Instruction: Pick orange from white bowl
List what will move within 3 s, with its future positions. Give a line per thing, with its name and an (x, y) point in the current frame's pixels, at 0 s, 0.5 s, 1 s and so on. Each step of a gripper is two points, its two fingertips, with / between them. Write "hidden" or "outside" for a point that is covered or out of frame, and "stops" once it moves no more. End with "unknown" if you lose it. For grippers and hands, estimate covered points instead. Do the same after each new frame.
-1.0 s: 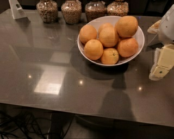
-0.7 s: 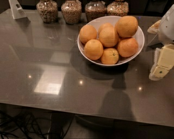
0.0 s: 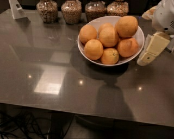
robot gripper: (140, 64)/(143, 16) (132, 52)/(143, 6) (130, 50)/(142, 5) (127, 47)/(138, 9) (123, 45)/(134, 12) (121, 40)/(128, 17) (121, 37)/(127, 18)

